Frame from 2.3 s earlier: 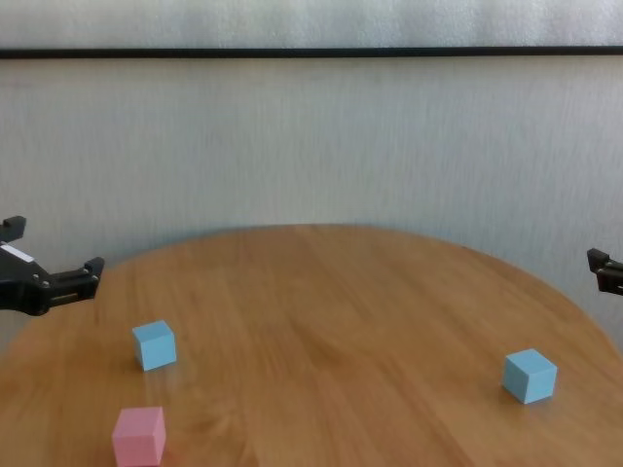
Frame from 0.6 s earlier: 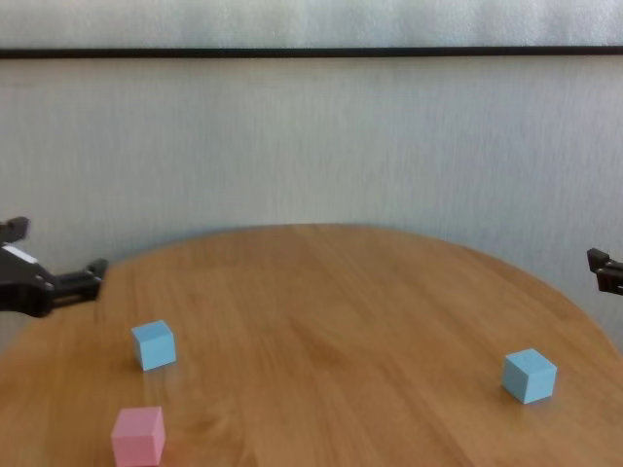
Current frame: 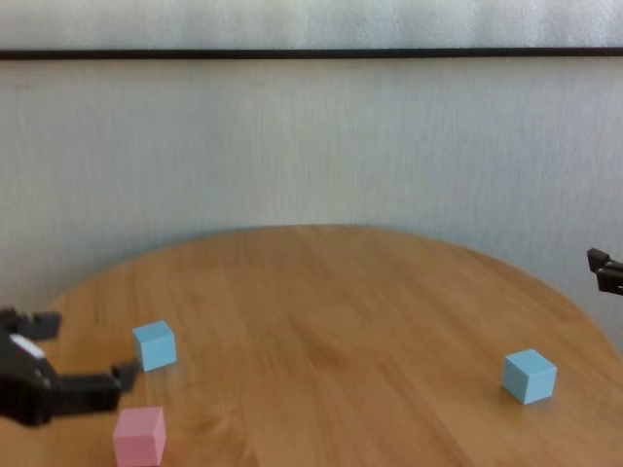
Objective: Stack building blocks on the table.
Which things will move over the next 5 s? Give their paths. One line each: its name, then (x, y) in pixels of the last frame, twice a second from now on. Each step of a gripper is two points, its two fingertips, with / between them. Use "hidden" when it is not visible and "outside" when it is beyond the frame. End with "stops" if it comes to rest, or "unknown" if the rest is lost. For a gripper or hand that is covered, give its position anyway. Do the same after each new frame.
robot's left gripper: (73, 316)/(144, 359) (98, 375)/(169, 421) (108, 397)/(178, 445) (113, 411)/(181, 459) (109, 411)/(177, 458) (110, 405)/(177, 450) (113, 401)/(180, 443) (115, 398)/(181, 437) (114, 395)/(180, 432) (112, 396)/(178, 432) (118, 398)/(174, 429)

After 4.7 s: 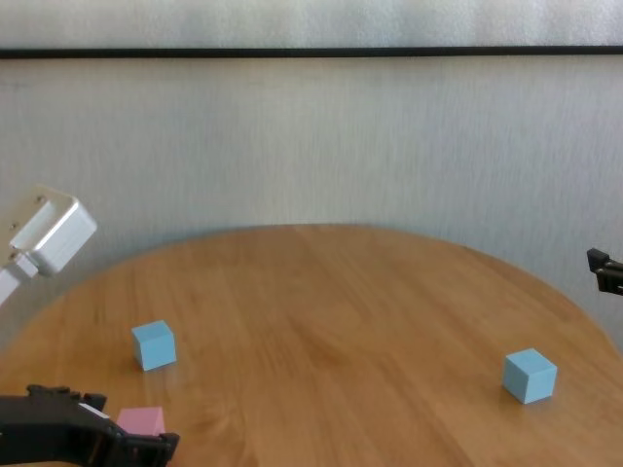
pink cube: (139, 438) (134, 433) (132, 431) (132, 431) (150, 411) (208, 380) (258, 377) (288, 390) (319, 404) (327, 433) (327, 436)
robot's left gripper: (114, 396)/(177, 432) (122, 400)/(171, 427) (128, 404)/(165, 424) (130, 402)/(165, 422) (152, 381)/(187, 403) (217, 349)/(249, 375) (288, 349)/(317, 379) (328, 369)/(357, 400) (331, 379)/(361, 411) (325, 372)/(365, 416) (308, 313)/(368, 358)

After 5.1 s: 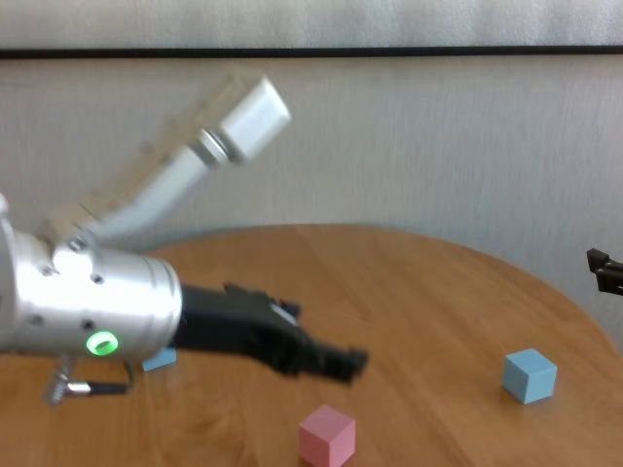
robot's left gripper: (297, 293)/(360, 334) (162, 204)/(236, 227) (12, 175)/(98, 200) outside/(84, 200) (7, 178)/(93, 203) (11, 179)/(97, 204) stops
robot's right gripper: (587, 253)/outside (587, 253)/outside (587, 253)/outside (575, 259)/outside (526, 290)/(600, 269) (499, 320)/(575, 309) (507, 345)/(583, 334) (502, 359)/(576, 348) (492, 365)/(564, 354) (488, 369)/(560, 358) (488, 370)/(557, 358)

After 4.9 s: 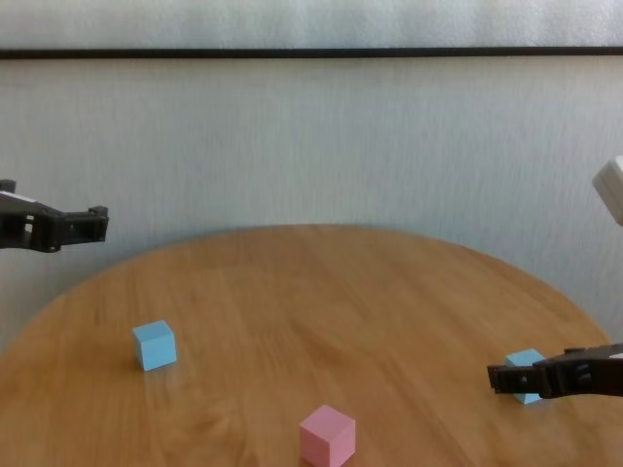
light blue cube: (530, 376) (530, 376) (530, 376) (521, 368) (476, 331) (423, 333) (369, 344) (345, 363) (342, 389) (337, 399) (335, 399)
robot's right gripper: (487, 370)/(558, 358) (493, 368)/(552, 358) (505, 366)/(541, 360) (505, 360)/(531, 356) (458, 321)/(481, 312) (393, 298)/(415, 285) (341, 325)/(363, 311) (317, 370)/(340, 354) (316, 395)/(339, 377) stops

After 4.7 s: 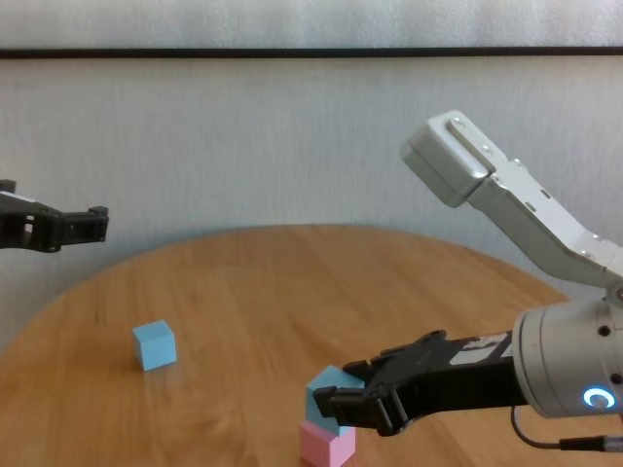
robot's left gripper: (14, 180)/(100, 204) (14, 180)/(100, 205) (14, 180)/(100, 204) (14, 180)/(100, 204) (14, 180)/(100, 204) (14, 180)/(100, 204) (14, 180)/(100, 204) (14, 180)/(100, 204) (38, 184)/(120, 210) (82, 210)/(154, 238) (108, 239)/(170, 267)
robot's right gripper: (314, 397)/(336, 379) (313, 395)/(336, 377) (314, 394)/(336, 377) (312, 395)/(337, 375) (303, 401)/(344, 368) (316, 329)/(376, 292) (417, 201)/(485, 171) (483, 164)/(556, 134) (480, 167)/(553, 137) stops

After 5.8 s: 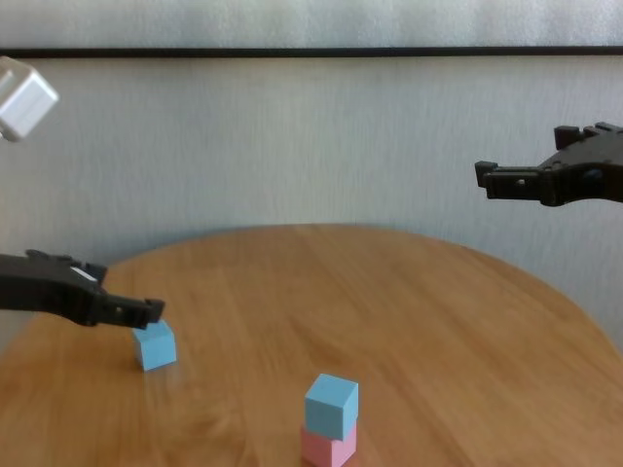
robot's left gripper: (118, 269)/(170, 300) (136, 278)/(185, 311) (140, 284)/(187, 317) (142, 299)/(188, 331) (142, 307)/(188, 340) (143, 307)/(189, 340) (140, 311)/(186, 343) (139, 315)/(186, 346) (139, 318)/(185, 349) (140, 323)/(186, 353) (139, 326)/(185, 356)

